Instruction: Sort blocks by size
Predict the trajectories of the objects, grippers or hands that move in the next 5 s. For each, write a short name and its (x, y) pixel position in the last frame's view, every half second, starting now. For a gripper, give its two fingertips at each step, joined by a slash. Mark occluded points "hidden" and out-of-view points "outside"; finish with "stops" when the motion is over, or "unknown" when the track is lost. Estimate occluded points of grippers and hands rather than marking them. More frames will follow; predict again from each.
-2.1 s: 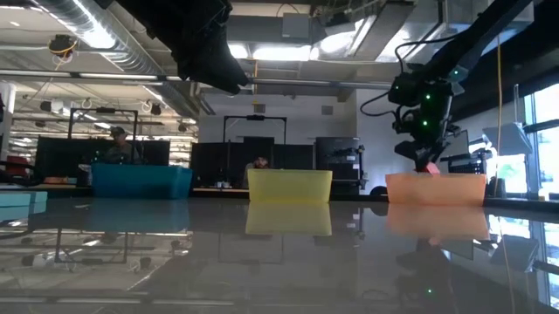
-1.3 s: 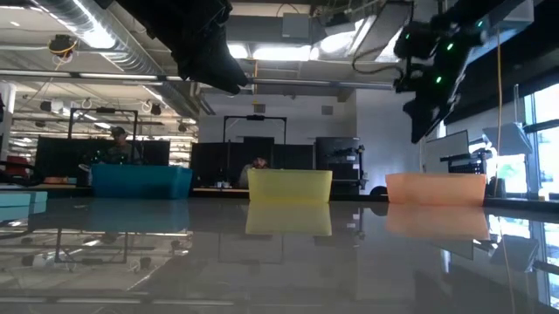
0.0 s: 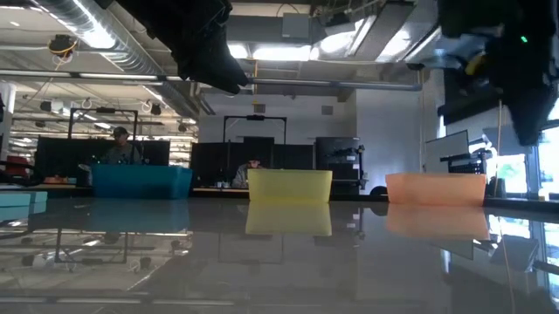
plain wooden block: hidden hidden hidden hidden hidden (498, 173) (327, 145) (299, 136) (304, 155) hidden hidden
robot's left gripper: (239, 91)/(246, 85) (239, 91)/(246, 84) (239, 91)/(246, 84) (239, 91)/(245, 85) (239, 91)/(246, 85) (239, 91)/(246, 85) (239, 92)/(245, 85) (239, 92)/(245, 85) (240, 90)/(245, 86) (231, 100)/(237, 90) (147, 104)/(147, 91)
robot's right gripper: (532, 147)/(538, 146) (548, 171)/(553, 167) outside outside outside (461, 169)/(457, 170) (307, 133)/(307, 132) (293, 127)/(295, 125) (294, 150)/(296, 148) (297, 130)/(303, 127) (321, 89)/(318, 94)

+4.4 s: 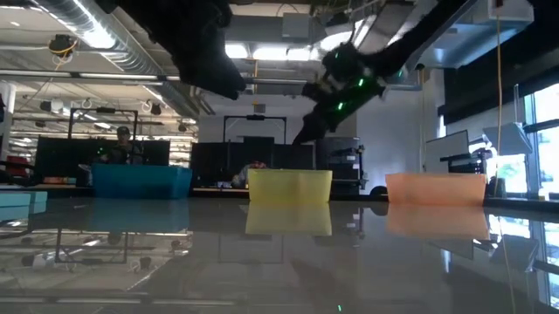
robot's left gripper: (237, 98)/(243, 90) (171, 103)/(171, 90) (92, 101)/(92, 83) outside outside outside outside outside outside outside (183, 142)/(184, 141)
robot's right gripper: (293, 141)/(300, 137) (317, 91)/(315, 94) (322, 81)/(318, 87) (315, 103)/(310, 108) (314, 102)/(309, 107) (314, 103)/(310, 107) (313, 104)/(310, 107) (314, 105)/(311, 109) (315, 106)/(311, 110) (318, 108)/(314, 111) (324, 114)/(321, 114)

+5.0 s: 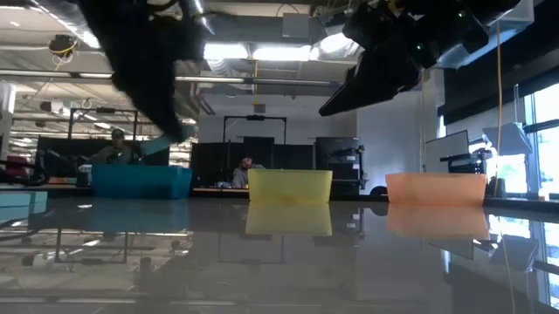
long teal block: (169, 140) (247, 117) (263, 135) (271, 144) (272, 157) hidden hidden hidden hidden hidden hidden
robot's left gripper: (183, 142)/(184, 141) (250, 117)/(256, 115) (266, 131)/(273, 131) (272, 145)/(279, 145) (270, 142)/(282, 142) (252, 90)/(261, 87) (177, 80)/(171, 66) (65, 80)/(35, 46) outside outside outside

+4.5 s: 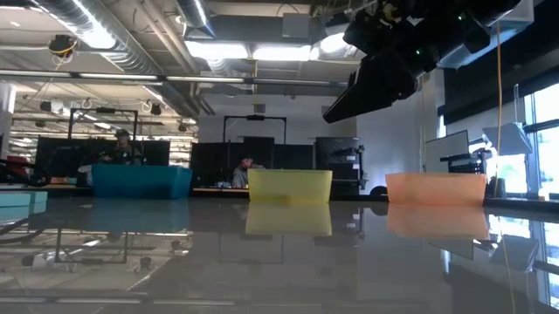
plain wooden block: hidden hidden hidden (144, 152) (238, 109) (255, 116) (271, 141) (281, 162) hidden hidden hidden
robot's left gripper: outside outside outside (160, 151)/(147, 155) (250, 107)/(252, 108) (261, 111)/(267, 111) (272, 142)/(279, 143) (284, 144)/(291, 144) (277, 139)/(290, 139) (253, 92)/(262, 88) (183, 99)/(188, 90)
robot's right gripper: (326, 120)/(325, 119) (326, 121)/(325, 119) (326, 121)/(325, 119) (326, 120)/(324, 119) (326, 120)/(324, 119) (324, 119)/(323, 118) (315, 133)/(315, 130) (315, 139)/(315, 135) (316, 139)/(315, 136) (316, 140)/(315, 136) (319, 143)/(318, 139)

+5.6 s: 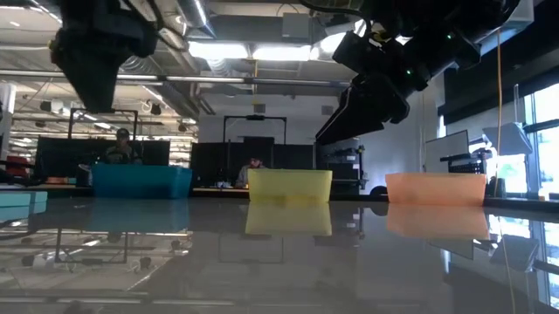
long teal block: (14, 200) (14, 200) (14, 200) (12, 200) (9, 201) (6, 202) (2, 202) stops
robot's left gripper: (95, 114)/(105, 111) (68, 132)/(74, 139) (40, 144)/(44, 155) outside outside (12, 218)/(15, 221) (29, 214)/(30, 214) (44, 209)/(43, 209) (57, 196)/(48, 195) (8, 192)/outside outside

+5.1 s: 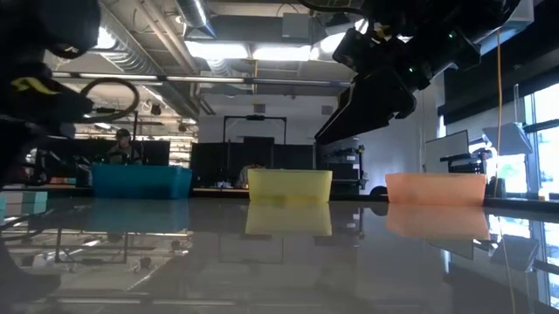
long teal block: (2, 202) (1, 202) (100, 158) (198, 114) (252, 114) (270, 129) hidden hidden hidden hidden hidden
robot's left gripper: outside outside (10, 203)/outside (207, 119)/(207, 112) (256, 111)/(262, 107) (270, 128)/(277, 126) (274, 156)/(281, 156) (264, 151)/(275, 151) (209, 121)/(216, 118) (120, 143)/(127, 147) (64, 171)/(67, 176)
robot's right gripper: (320, 142)/(317, 140) (320, 142)/(316, 139) (332, 154)/(328, 147) (352, 124)/(349, 120) (353, 124)/(351, 118) (352, 124)/(351, 118) (356, 129)/(353, 122) (358, 132)/(355, 124) (357, 131)/(355, 124) (357, 131)/(355, 124) (354, 128)/(352, 122)

